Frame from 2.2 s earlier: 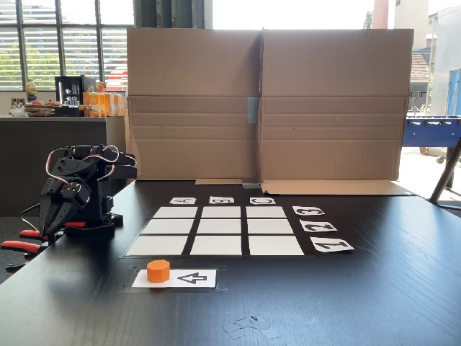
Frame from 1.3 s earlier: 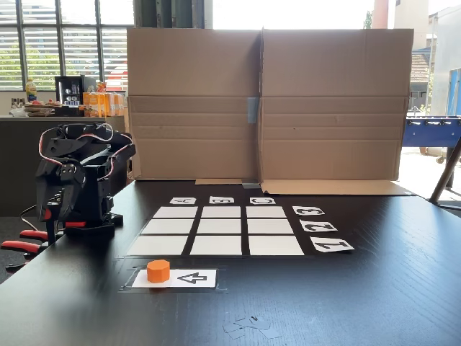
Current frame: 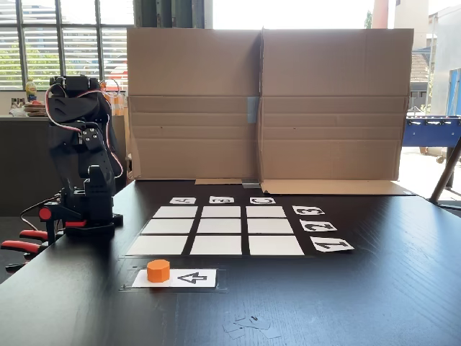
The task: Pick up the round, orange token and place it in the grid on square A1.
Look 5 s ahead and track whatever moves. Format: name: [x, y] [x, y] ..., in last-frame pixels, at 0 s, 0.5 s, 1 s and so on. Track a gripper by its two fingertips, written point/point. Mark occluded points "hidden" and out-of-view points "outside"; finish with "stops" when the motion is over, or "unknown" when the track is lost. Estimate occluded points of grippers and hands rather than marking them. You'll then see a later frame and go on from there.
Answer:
orange token: [158, 271] [158, 271] [158, 271] [158, 271] [158, 271] [158, 271] [158, 271] [157, 269] [150, 224] [143, 187] [141, 186]
black robot gripper: [72, 195]/[114, 195] [106, 223]/[149, 212] [120, 240]/[165, 230] [129, 258]/[173, 247] [137, 275]/[181, 263] [143, 278]/[186, 267] [145, 281]/[175, 276] [145, 280]/[171, 275] [138, 235]/[164, 229] [131, 197]/[158, 192] [130, 195]/[154, 190]

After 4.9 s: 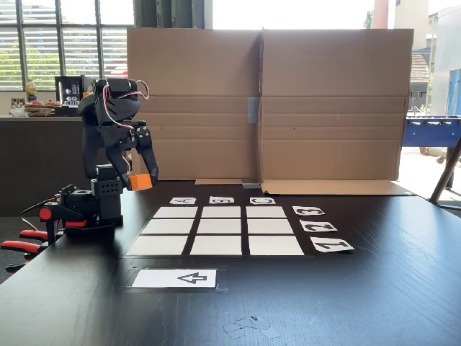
orange token: [140, 182] [143, 203] [148, 222] [154, 234] [156, 237] stops
black robot gripper: [129, 191]/[154, 186] [133, 212]/[153, 207] [140, 231]/[160, 226] [146, 243]/[166, 237] [147, 246]/[166, 240] [149, 246]/[169, 238] [148, 240]/[177, 229] [147, 235]/[184, 220] [138, 226]/[182, 208] [98, 198]/[143, 186] [58, 170]/[104, 164]

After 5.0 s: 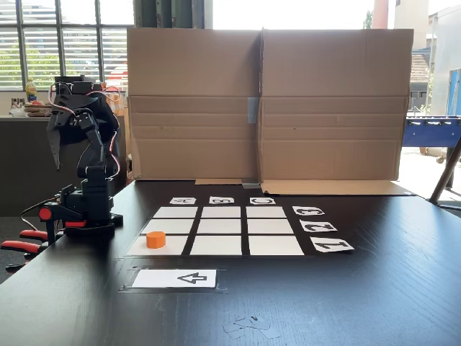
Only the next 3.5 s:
black robot gripper: [58, 170]/[104, 164] [48, 201]/[75, 199] [42, 222]/[56, 223] [41, 228]/[52, 229] [41, 234]/[47, 234] [41, 236]/[44, 237] stops

